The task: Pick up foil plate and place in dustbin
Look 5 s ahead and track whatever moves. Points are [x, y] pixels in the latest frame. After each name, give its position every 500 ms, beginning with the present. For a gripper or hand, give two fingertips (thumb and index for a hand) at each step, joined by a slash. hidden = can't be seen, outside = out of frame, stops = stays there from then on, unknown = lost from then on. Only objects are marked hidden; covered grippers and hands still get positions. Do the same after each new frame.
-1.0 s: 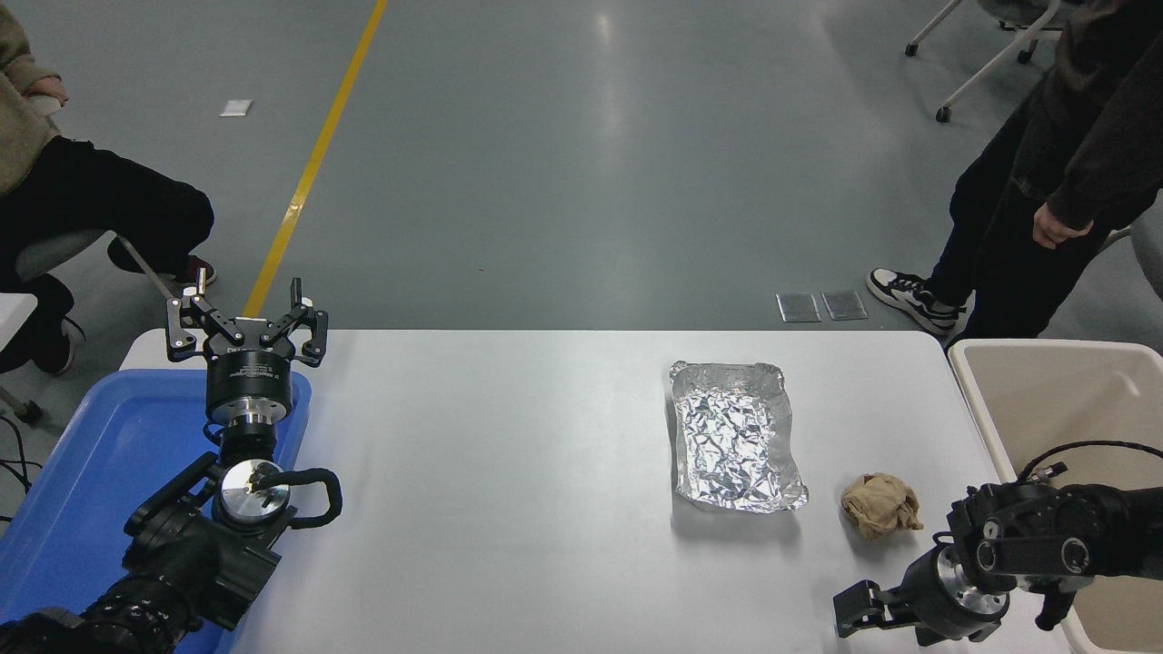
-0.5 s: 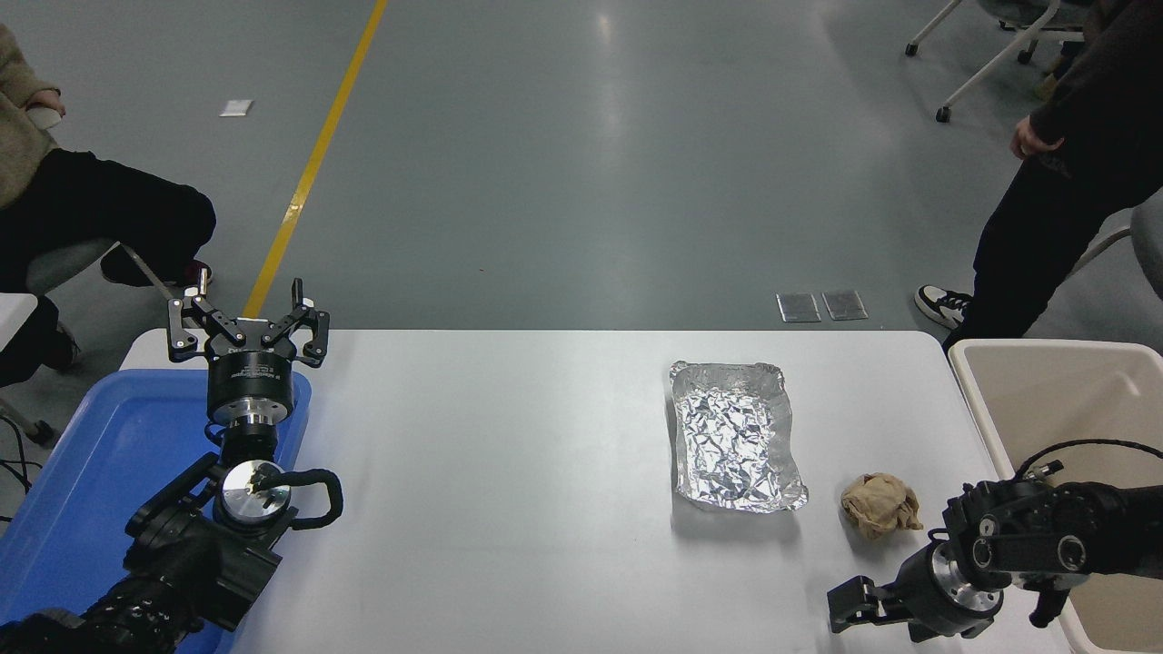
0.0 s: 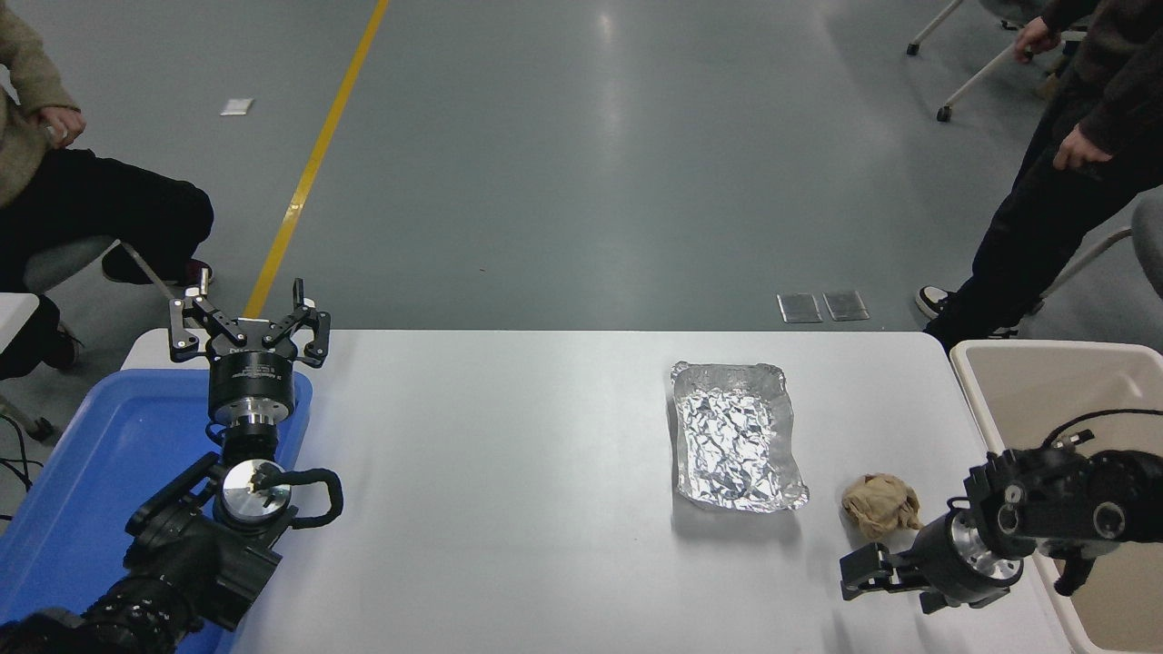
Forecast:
aluminium foil plate: [734, 436] [734, 436] [734, 436] [734, 436] [734, 436] [734, 436] [734, 436] [736, 436] [756, 416] [833, 326] [920, 242]
seated person's hand: [73, 114]/[78, 129] [58, 231]/[66, 244] [63, 237]/[73, 250] stops
standing person's left hand (as seen in image): [1025, 45]/[1019, 58] [958, 76]/[957, 92] [912, 91]/[910, 106] [837, 120]/[839, 133] [796, 116]/[800, 127] [857, 141]/[843, 152] [821, 45]/[810, 66] outside outside outside outside
standing person's right hand (as seen in image): [1058, 156]/[1061, 169] [1032, 194]/[1031, 208] outside outside outside [1036, 163]/[1039, 178] outside outside outside outside outside
robot's right gripper: [849, 593]/[923, 607] [910, 446]/[995, 464] [893, 332]/[993, 341] [861, 277]/[965, 280] [807, 269]/[891, 272] [781, 369]/[850, 371] [756, 416]/[820, 423] [789, 443]/[789, 443] [796, 427]/[796, 427] [900, 309]/[900, 309] [987, 235]/[987, 235]

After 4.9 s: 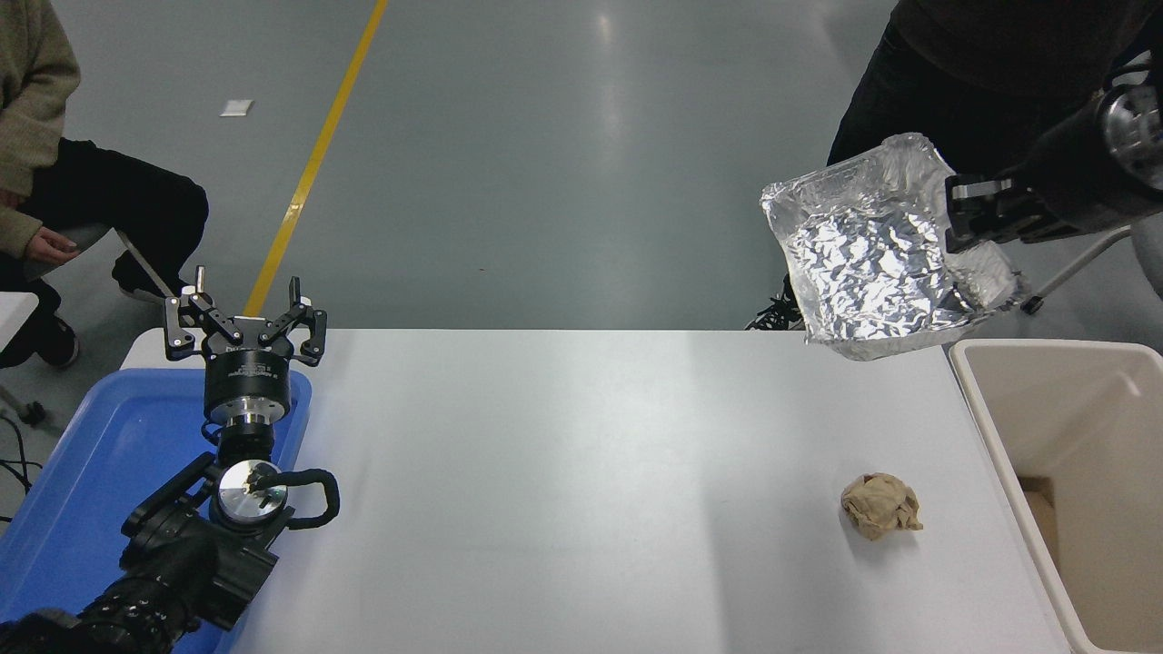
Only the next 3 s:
aluminium foil plate: [885, 247] [1045, 245] [1131, 341] [1120, 439] [1091, 514] hidden hidden
seated person's hand: [64, 238]/[76, 251] [65, 239]/[79, 251] [62, 241]/[75, 252] [50, 230]/[62, 242] outside outside [24, 105]/[36, 120]
robot's right gripper: [968, 239]/[968, 239] outside outside outside [1128, 486]/outside [1144, 399]/outside [956, 327]/[1041, 346]

